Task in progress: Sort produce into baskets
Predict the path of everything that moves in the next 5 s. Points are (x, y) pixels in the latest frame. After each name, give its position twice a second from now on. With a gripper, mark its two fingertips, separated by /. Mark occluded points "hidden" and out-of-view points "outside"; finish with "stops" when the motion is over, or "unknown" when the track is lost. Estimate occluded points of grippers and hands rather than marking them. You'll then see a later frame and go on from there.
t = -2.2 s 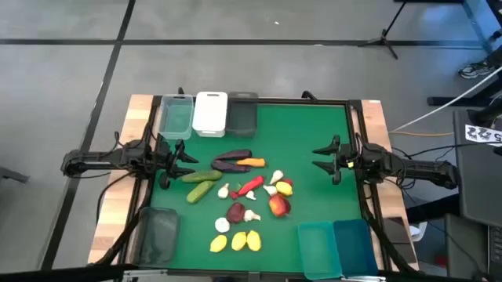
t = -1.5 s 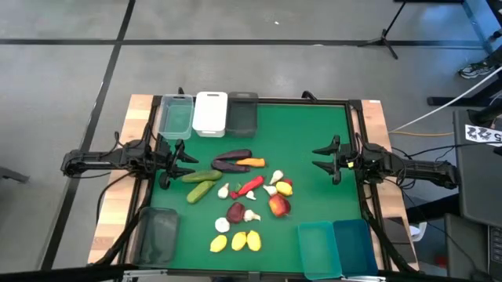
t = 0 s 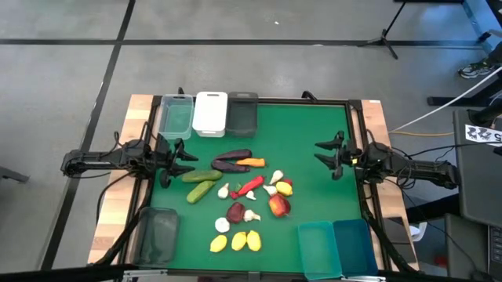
robot's left gripper: (199, 160)/(196, 168) (198, 147)/(198, 155) (190, 136)/(189, 144) (192, 137)/(190, 144) (212, 152)/(212, 161) (213, 157)/(215, 164) (209, 166)/(211, 178) (198, 163)/(201, 177) (197, 168)/(199, 182) (196, 173)/(197, 183) (197, 175)/(200, 180)
robot's right gripper: (314, 154)/(315, 144) (319, 146)/(320, 137) (319, 132)/(322, 121) (290, 153)/(292, 136) (281, 157)/(285, 142) (281, 177)/(284, 161) stops

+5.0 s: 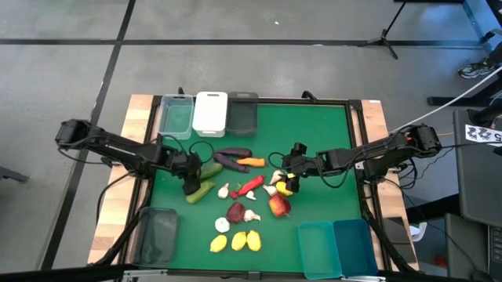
dark green cucumber: (205, 173) (205, 150) (195, 132) (182, 114) (169, 97) (173, 104) (176, 110) (178, 116) stops
robot's left gripper: (197, 175)/(200, 180) (204, 153)/(208, 158) (182, 138)/(189, 140) (167, 116)/(175, 117) (165, 110)/(173, 110) (169, 112)/(176, 113) (173, 115)/(180, 115) (174, 122)/(181, 122) (173, 123)/(183, 122) (178, 119)/(190, 121) (195, 137)/(202, 143)

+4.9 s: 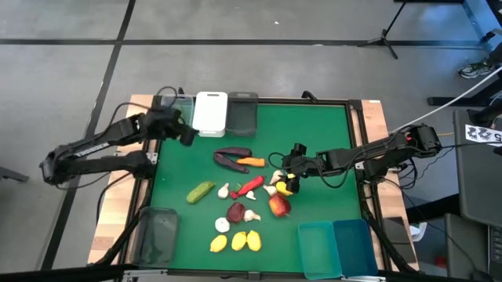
light green cucumber: (201, 191) (201, 191) (201, 191) (201, 191) (202, 188) (204, 182) (199, 161) (185, 117) (176, 109) (172, 115) (169, 119)
robot's left gripper: (191, 129)/(200, 133) (203, 170)/(207, 180) (200, 186)/(206, 198) (195, 184)/(203, 195) (194, 188)/(201, 198) (198, 191)/(203, 195) (202, 165)/(208, 167) (185, 118)/(192, 118) (168, 113)/(176, 112) (167, 118)/(175, 118) (168, 117)/(179, 118)

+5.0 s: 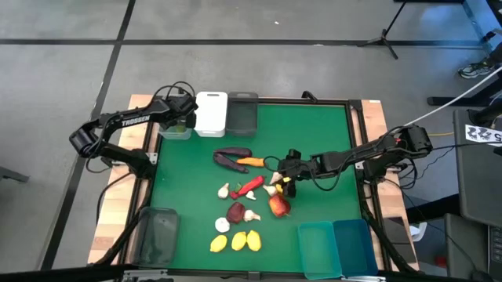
purple eggplant: (230, 164) (230, 164) (230, 164) (229, 164) (229, 165) (228, 165) (227, 161) (220, 140) (209, 105) (210, 106) (213, 109)
robot's left gripper: (168, 117)/(179, 118) (177, 116)/(189, 121) (219, 134)/(222, 148) (230, 149)/(230, 163) (231, 159)/(230, 172) (229, 165)/(228, 174) (229, 161)/(231, 168) (223, 135)/(228, 140) (208, 104)/(215, 106) (206, 105)/(213, 105) (205, 106)/(214, 107)

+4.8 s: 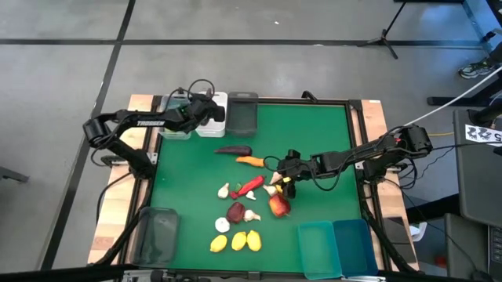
purple eggplant: (211, 107) (216, 112) (220, 117) stops
dark purple eggplant: (234, 150) (234, 150) (234, 150) (234, 150) (234, 150) (234, 150) (235, 153) (227, 135) (220, 117) (213, 99) (209, 103)
robot's left gripper: (206, 106)/(213, 107) (208, 105)/(219, 108) (228, 119)/(235, 129) (238, 143)/(241, 155) (239, 147)/(241, 160) (235, 145)/(238, 156) (233, 151)/(236, 159) (235, 157)/(237, 162) (233, 137)/(237, 141) (212, 102)/(218, 104) (207, 105)/(213, 105)

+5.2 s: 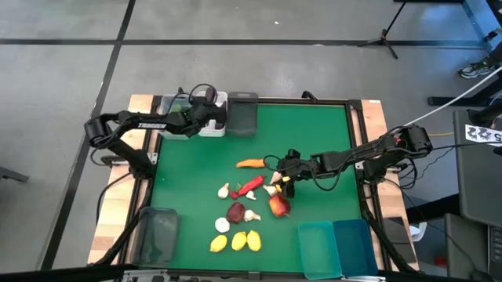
orange carrot: (251, 163) (251, 163) (251, 163) (251, 163) (251, 163) (251, 163) (251, 162) (253, 149) (247, 116) (239, 101) (235, 102)
robot's left gripper: (207, 107)/(213, 107) (206, 108)/(215, 110) (212, 110)/(223, 114) (240, 136)/(244, 148) (250, 147)/(252, 159) (249, 156)/(251, 167) (248, 160)/(249, 168) (251, 155)/(253, 159) (246, 114)/(250, 116) (234, 107)/(238, 107) (232, 108)/(237, 108)

